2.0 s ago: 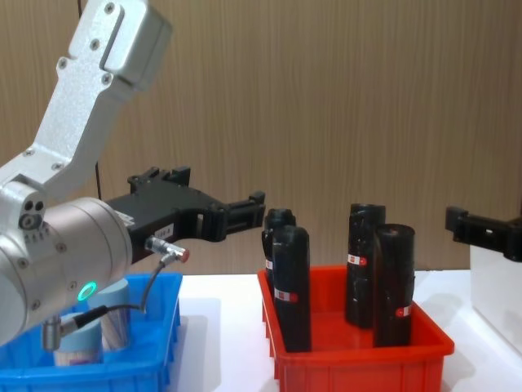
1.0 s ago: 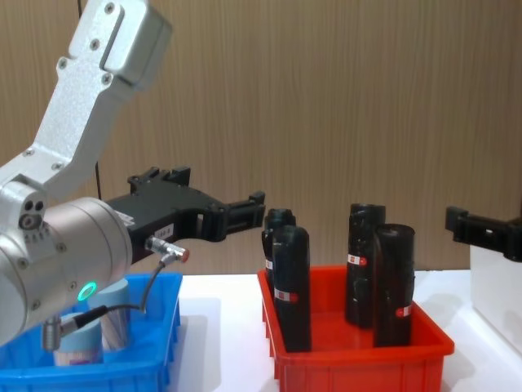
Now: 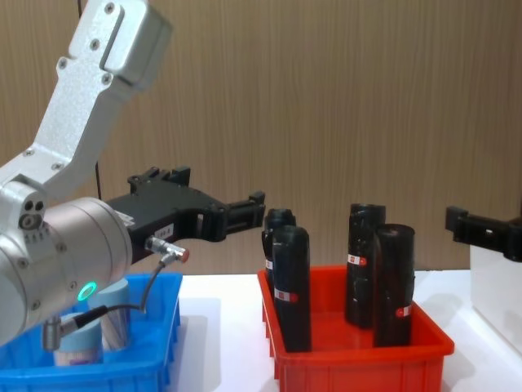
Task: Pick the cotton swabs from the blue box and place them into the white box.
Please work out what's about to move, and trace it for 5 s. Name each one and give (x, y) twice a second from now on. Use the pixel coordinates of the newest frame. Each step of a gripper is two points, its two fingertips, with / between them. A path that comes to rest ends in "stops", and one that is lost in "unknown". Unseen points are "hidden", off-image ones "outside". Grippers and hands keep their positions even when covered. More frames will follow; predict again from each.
left gripper: (184, 180)/(258, 207) (184, 180)/(258, 207) (153, 189)/(223, 216) (130, 218)/(198, 236) (107, 247)/(173, 255) (85, 276)/(151, 277) (70, 300)/(137, 300) (58, 309)/(127, 310) (59, 290)/(128, 294) (64, 260)/(136, 267) (61, 280)/(132, 286)

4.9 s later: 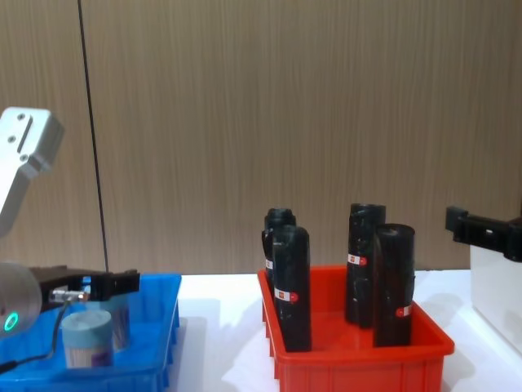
clear cotton swab jar with light blue lid: (88, 348) (88, 348) (89, 348) (90, 347) (96, 337) (123, 295) (168, 249) (221, 221) (274, 204) (300, 194) (307, 191)
left gripper: (62, 275)/(133, 281) (59, 301)/(127, 304) (62, 313)/(128, 316) (65, 326)/(129, 329) (74, 316)/(127, 320) (100, 270)/(150, 278) (145, 222)/(194, 231) (207, 192)/(245, 198) (270, 171)/(297, 174) (300, 160)/(324, 163) (307, 157)/(331, 160)
right gripper: (453, 220)/(520, 209) (453, 220)/(520, 209) (453, 220)/(520, 209) (453, 220)/(520, 209) (453, 220)/(520, 209) (453, 220)/(520, 209) (453, 220)/(520, 209) (453, 220)/(520, 209) (453, 220)/(520, 209) (447, 222)/(516, 209) (416, 231)/(488, 211)

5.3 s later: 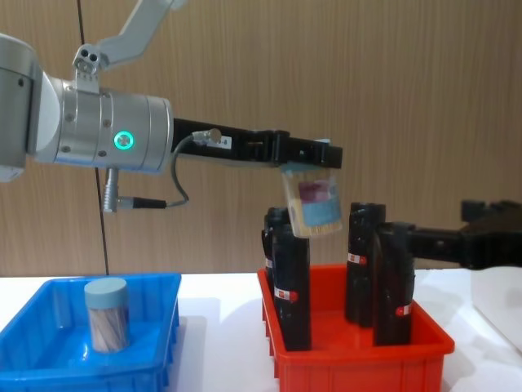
clear cotton swab jar with light blue lid: (311, 189) (312, 189) (312, 189) (312, 189) (313, 188) (314, 186) (320, 179) (326, 176) (331, 173) (334, 170) (347, 176)
right gripper: (398, 237)/(471, 212) (364, 246)/(430, 224) (339, 246)/(401, 229) (323, 238)/(380, 226) (310, 231)/(366, 220) (299, 226)/(354, 215) (300, 220)/(342, 212) (304, 215)/(341, 209) (306, 210)/(344, 205) (308, 207)/(346, 203) (321, 210)/(360, 207)

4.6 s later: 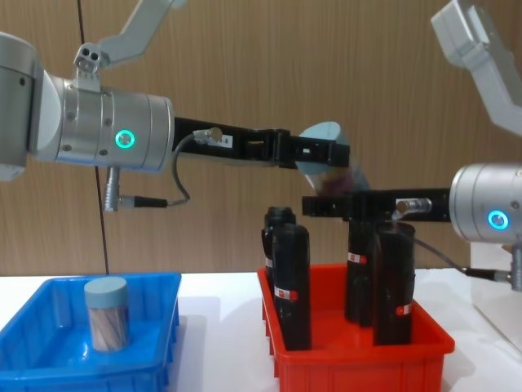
clear cotton swab jar with light blue lid: (334, 170) (350, 177) (365, 185) (389, 184) (425, 176) (479, 170) (515, 173) hidden hidden hidden hidden
right gripper: (308, 207)/(347, 203) (324, 211)/(363, 209) (340, 216)/(379, 215) (364, 213)/(405, 213) (400, 204)/(442, 206) (457, 198)/(495, 201) (511, 200)/(517, 202) (520, 203)/(520, 204) (520, 204)/(520, 206) outside outside

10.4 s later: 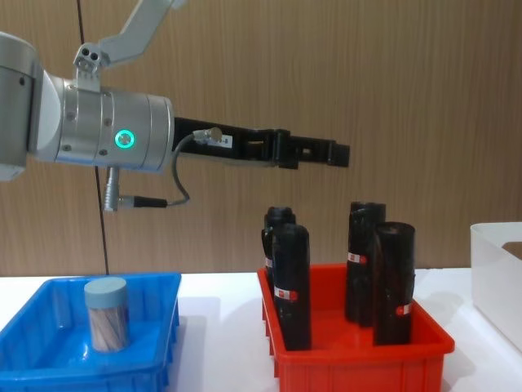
left gripper: (305, 154)/(343, 156) (305, 154)/(343, 156) (302, 157)/(341, 160) (278, 176)/(325, 185) (245, 188)/(303, 205) (216, 188)/(283, 213) (200, 185)/(270, 213) (188, 181)/(261, 209) (184, 180)/(258, 207) stops
right gripper: outside outside outside outside (494, 215)/(520, 207) (464, 219)/(520, 209) (453, 220)/(520, 209) (453, 220)/(520, 209) (449, 222)/(520, 210) (444, 226)/(517, 212) (422, 236)/(484, 224)

